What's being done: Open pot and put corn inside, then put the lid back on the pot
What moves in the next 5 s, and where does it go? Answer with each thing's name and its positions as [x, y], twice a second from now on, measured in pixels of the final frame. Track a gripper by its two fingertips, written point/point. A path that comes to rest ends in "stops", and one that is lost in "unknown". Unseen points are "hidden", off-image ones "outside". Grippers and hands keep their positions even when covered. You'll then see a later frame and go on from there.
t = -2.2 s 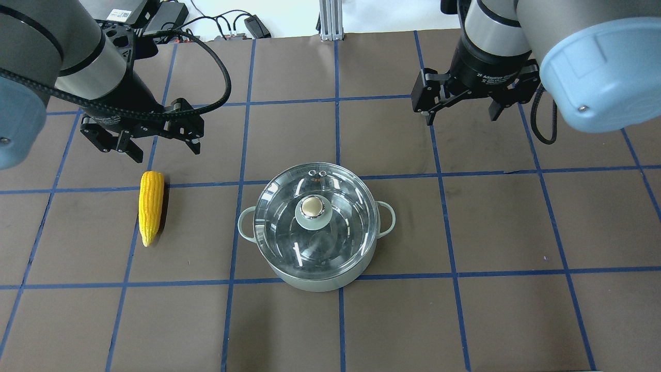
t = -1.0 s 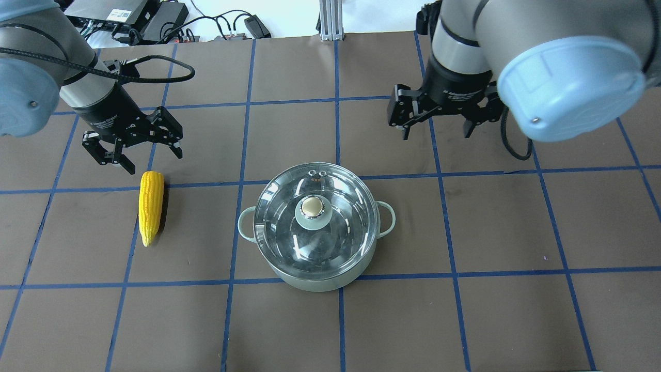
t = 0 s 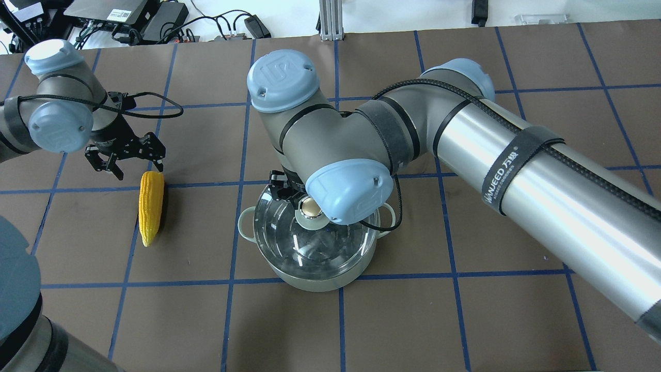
yellow corn cob: [151, 207] [151, 207] [152, 204] [153, 200] [160, 193] [207, 167] [258, 150] [299, 159] [307, 181] [303, 204] [305, 218]
glass pot lid with knob: [315, 220] [315, 220] [316, 217] [318, 211] [328, 202] [410, 162] [456, 147] [467, 147] stops
robot's left gripper: [123, 175]/[160, 167] [134, 193]/[169, 186] [145, 193]/[163, 191] [144, 187]/[157, 186] [154, 177]/[167, 176] [196, 149]/[211, 147] [249, 123]/[267, 119] [295, 133]/[314, 130] [299, 167]/[316, 165] [294, 191]/[310, 190] [296, 194]/[312, 192]
robot's right gripper: [299, 203]/[345, 203] [296, 210]/[338, 210] [299, 210]/[334, 211] [300, 210]/[325, 210] [309, 193]/[335, 194] [396, 149]/[425, 149] [448, 130]/[477, 128] [456, 135]/[485, 133] stops

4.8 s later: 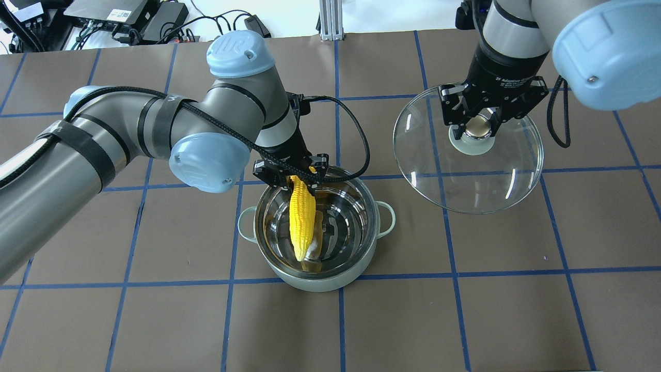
yellow corn cob: [302, 216] [309, 221] [311, 225] stops
glass pot lid with knob: [468, 148] [468, 148] [469, 149] [465, 153] [423, 164] [364, 183] [327, 205] [317, 219] stops
robot's left gripper: [296, 193]/[312, 191] [296, 195]/[313, 192] [284, 194]/[324, 185] [280, 178]/[322, 169] [259, 115]/[310, 106] [171, 85]/[235, 83] [117, 99]/[181, 98] [101, 117]/[163, 114] [115, 115]/[175, 110] [135, 116]/[191, 113] [138, 116]/[192, 113]
robot's right gripper: [458, 135]/[488, 133] [457, 135]/[487, 133] [457, 135]/[487, 133] [457, 138]/[487, 136] [422, 150]/[451, 147] [351, 168]/[378, 169] [310, 188]/[336, 191] [303, 205]/[328, 208] [300, 212]/[325, 213] stops

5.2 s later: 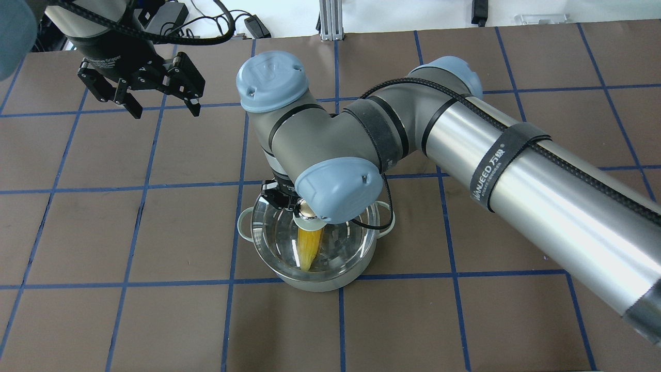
robot's right gripper: [300, 213]/[325, 211] [300, 210]/[325, 209] [300, 208]/[324, 206] [301, 208]/[325, 206] [303, 209]/[328, 207] [302, 211]/[326, 209] [303, 211]/[328, 210] [304, 213]/[328, 211] [301, 212]/[332, 210] [294, 207]/[339, 204] [304, 208]/[328, 207]

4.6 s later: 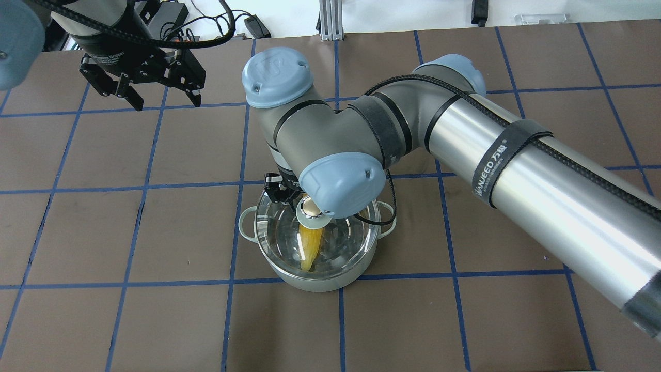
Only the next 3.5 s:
robot's right gripper: [295, 207]/[338, 204] [303, 208]/[328, 208] [303, 208]/[327, 208] [303, 208]/[327, 208] [297, 207]/[337, 204] [307, 180]/[357, 178] [391, 141]/[446, 135] [434, 134]/[490, 126]

